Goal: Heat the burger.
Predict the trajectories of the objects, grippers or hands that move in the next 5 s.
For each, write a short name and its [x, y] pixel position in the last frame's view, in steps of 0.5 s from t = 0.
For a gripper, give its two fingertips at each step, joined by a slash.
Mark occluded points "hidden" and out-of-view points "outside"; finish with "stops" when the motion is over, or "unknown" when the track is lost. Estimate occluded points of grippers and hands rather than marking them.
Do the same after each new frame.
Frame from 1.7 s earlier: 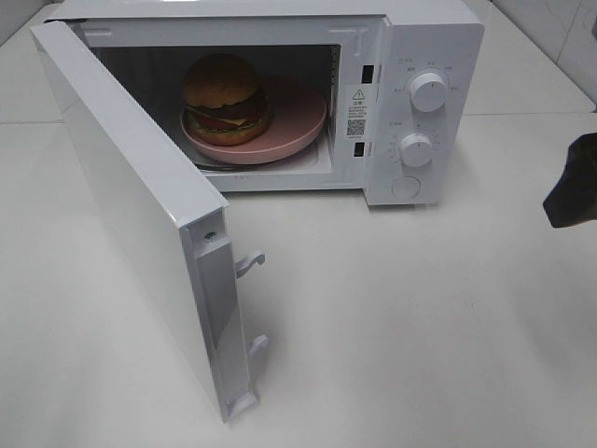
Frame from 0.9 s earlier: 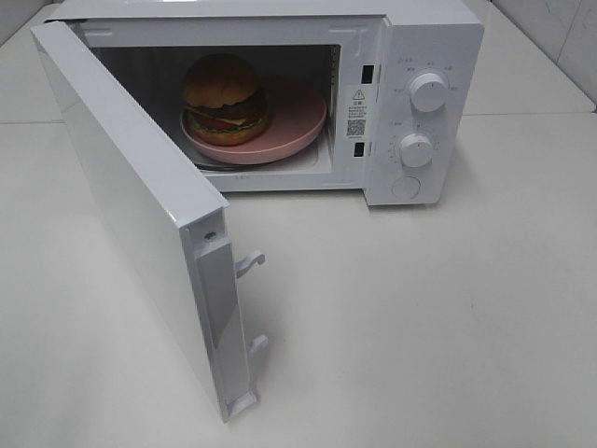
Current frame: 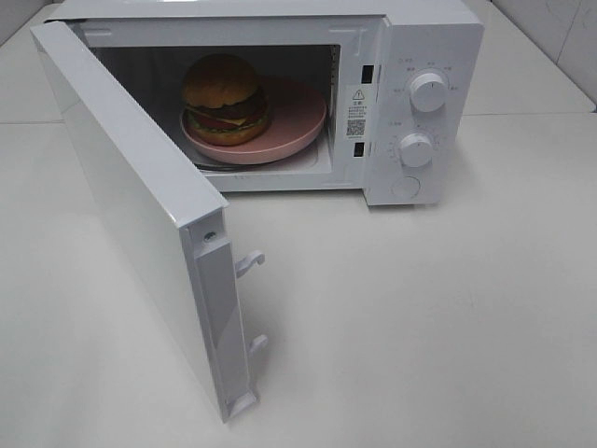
white microwave door: [143, 207] [143, 207] [143, 207] [143, 207] [143, 207] [143, 207] [143, 207] [143, 207] [143, 207] [161, 196] [189, 179]

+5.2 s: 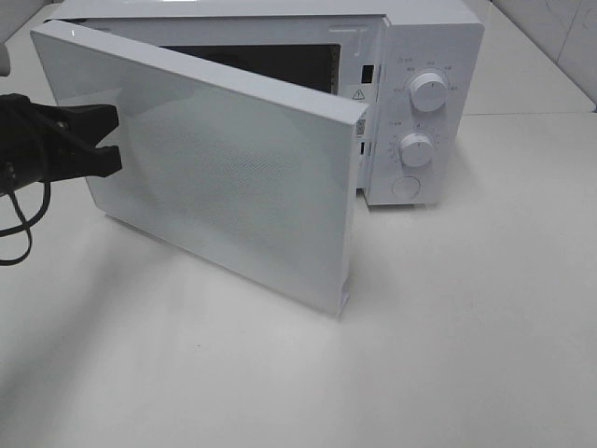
white microwave door: [207, 161] [224, 122] [224, 122] [223, 119] stops
left gripper: [118, 161]/[116, 118] [160, 137]/[153, 100] [234, 124]/[220, 96] [294, 124]/[277, 94] [354, 122]/[334, 91] [382, 109]/[357, 81] [407, 134]/[393, 105] [335, 185]/[321, 125] [236, 259]/[106, 161] [143, 259]/[66, 196] [87, 259]/[42, 217]

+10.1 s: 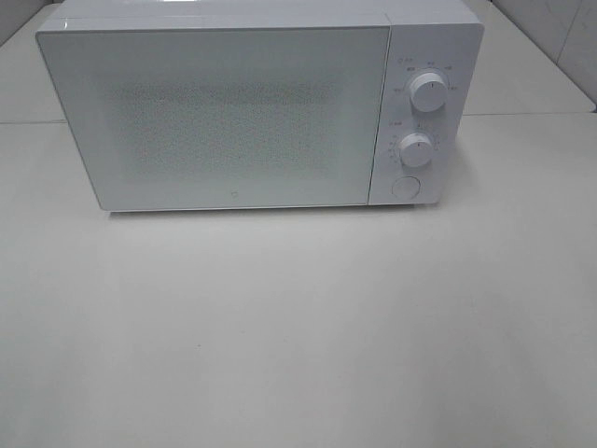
right gripper: outside outside outside outside [563, 87]/[595, 96] [521, 102]/[590, 114] [471, 130]/[554, 142] [416, 150]/[504, 155] [397, 140]/[481, 144] [387, 137]/[465, 140] [382, 138]/[458, 141]

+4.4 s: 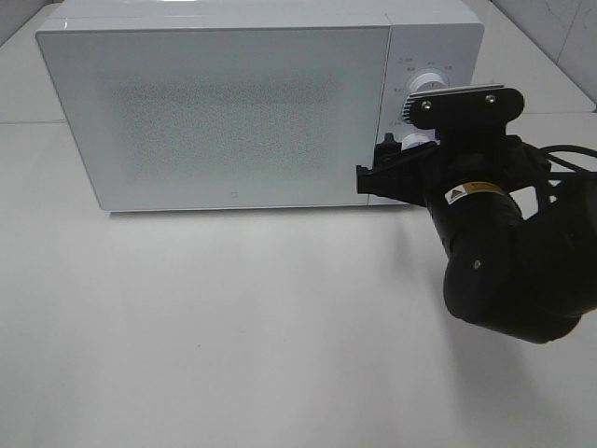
right gripper: [388, 136]/[466, 140] [383, 138]/[460, 141] [379, 140]/[453, 142] [375, 142]/[447, 144] [375, 147]/[441, 148] [388, 147]/[436, 149] [400, 143]/[431, 154] [411, 136]/[420, 164] [418, 133]/[414, 167] [392, 130]/[387, 183] [379, 117]/[377, 185]

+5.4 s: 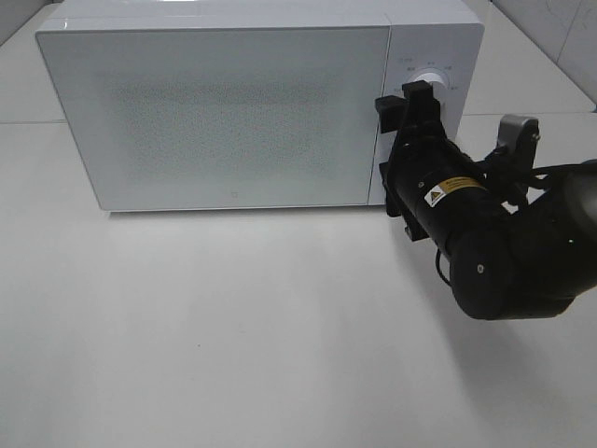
right gripper: [385, 105]/[388, 174] [354, 93]/[376, 140] [362, 123]/[384, 155] [404, 194]/[443, 170] [492, 246]/[542, 214] outside outside outside outside outside outside

